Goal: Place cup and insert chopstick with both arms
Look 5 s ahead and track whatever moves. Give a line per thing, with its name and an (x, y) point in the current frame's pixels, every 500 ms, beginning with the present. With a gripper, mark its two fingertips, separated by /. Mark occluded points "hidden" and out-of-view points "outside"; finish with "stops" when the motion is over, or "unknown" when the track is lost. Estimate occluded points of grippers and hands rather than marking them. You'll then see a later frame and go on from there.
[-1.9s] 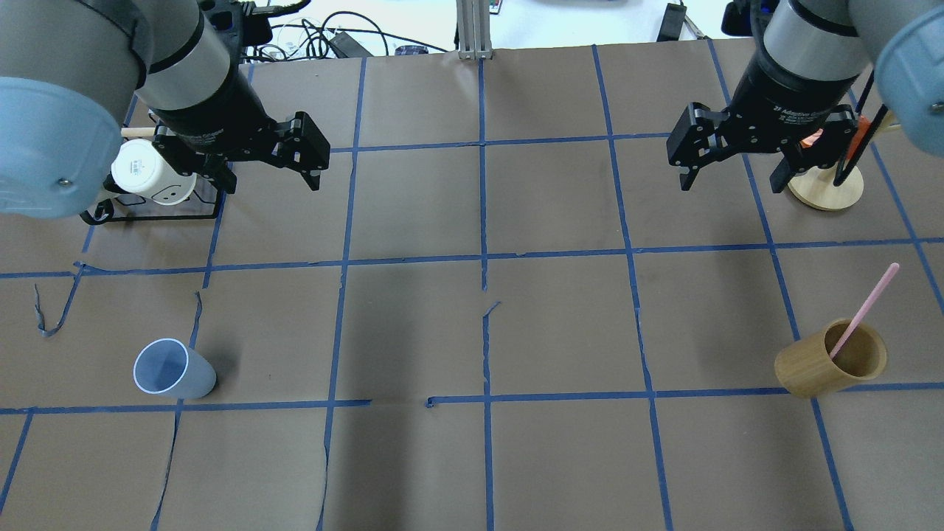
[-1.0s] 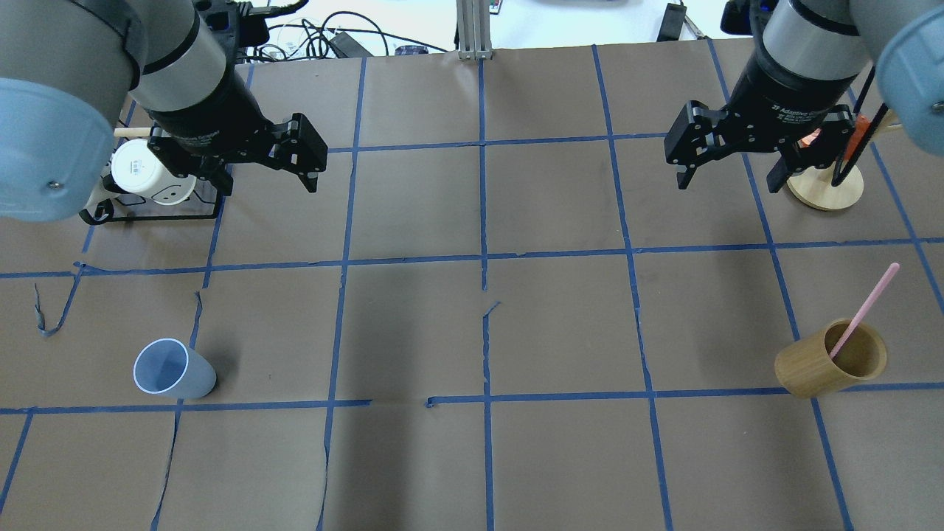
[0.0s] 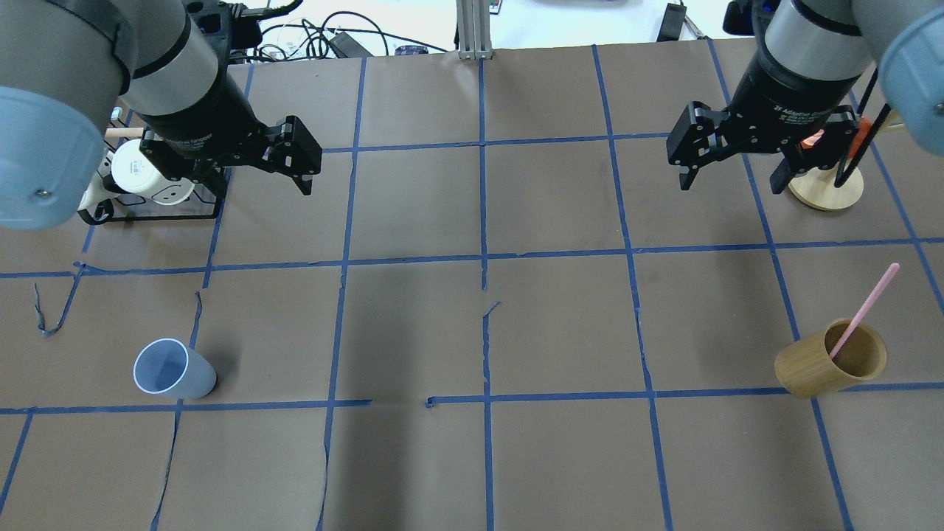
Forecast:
light blue cup: (174, 369) (174, 369) (174, 369) (174, 369) (174, 369) (174, 369) (174, 369) (174, 369) (174, 369) (171, 365) (202, 335)
robot's left gripper: (228, 191)/(306, 187) (227, 192)/(305, 187) (228, 195)/(305, 191) (225, 198)/(302, 195) (219, 207)/(295, 205) (180, 259)/(251, 266) (160, 320)/(222, 326) (157, 352)/(219, 357) (166, 369)/(223, 371) (188, 371)/(206, 372) (191, 346)/(195, 346)
robot's right gripper: (686, 182)/(770, 186) (687, 182)/(770, 186) (694, 189)/(777, 192) (748, 194)/(833, 198) (782, 207)/(867, 211) (832, 237)/(912, 246) (865, 260)/outside (872, 281)/outside (849, 293)/(926, 302) (852, 279)/(892, 285) (863, 267)/(891, 271)

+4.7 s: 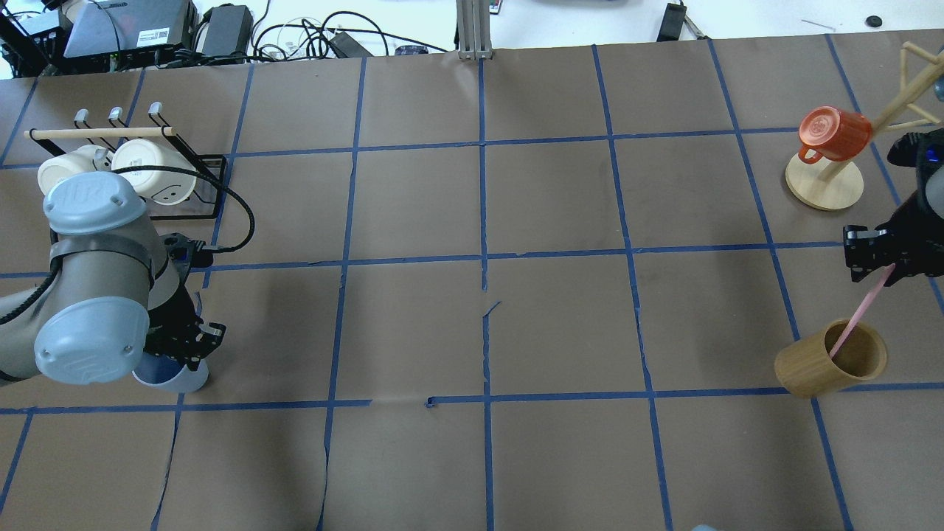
light blue cup: (170, 363) (222, 317) (286, 280) (373, 250) (442, 228) (471, 227) stops
pink chopstick: (863, 311) (863, 311) (863, 311) (864, 312) (879, 307) (911, 289) (915, 232) (851, 164) (739, 121) (637, 109) (567, 99)
robot's left gripper: (191, 365)/(195, 365) (212, 325)/(215, 325) (314, 267)/(317, 265) (406, 233)/(408, 231) (468, 210)/(471, 209) (489, 213)/(492, 212) (484, 220)/(500, 207) (448, 186)/(496, 155) (365, 160)/(428, 144) (248, 172)/(323, 164) (211, 200)/(289, 198)
robot's right gripper: (854, 274)/(887, 278) (865, 267)/(890, 271) (864, 272)/(888, 276) (873, 268)/(886, 269) (890, 253)/(897, 254) outside outside (885, 73)/(894, 73) (767, 47)/(775, 47) (646, 37)/(654, 38) (559, 33)/(567, 33)

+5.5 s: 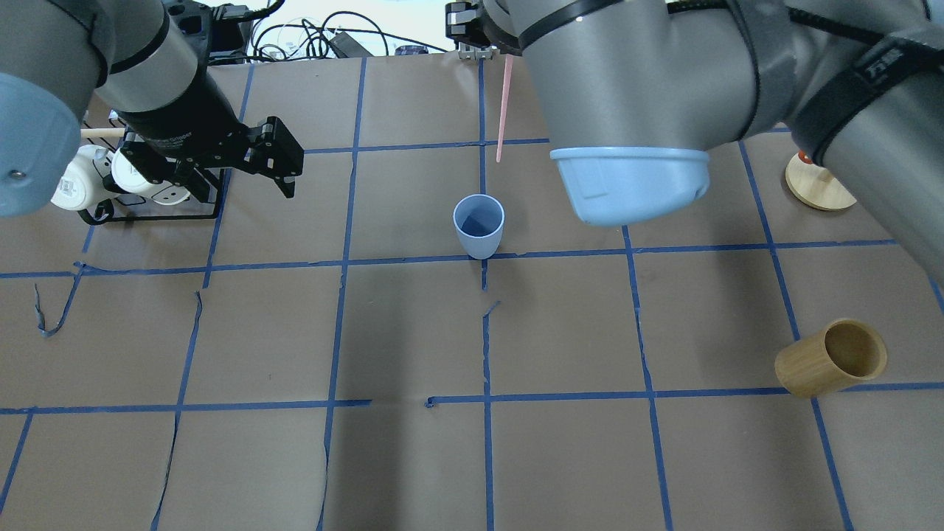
pink chopstick: (504, 102) (496, 104) (489, 107) (486, 110) (483, 113) (498, 169) (511, 216) stops
robot's right gripper: (508, 42)/(516, 42) (491, 46)/(499, 46) (490, 47)/(498, 47) (487, 50)/(494, 50) (484, 54)/(491, 55) (469, 51)/(506, 53) (444, 31)/(525, 37) (485, 32)/(568, 33) (595, 75)/(675, 73) (690, 131)/(773, 127) (677, 165)/(760, 164)

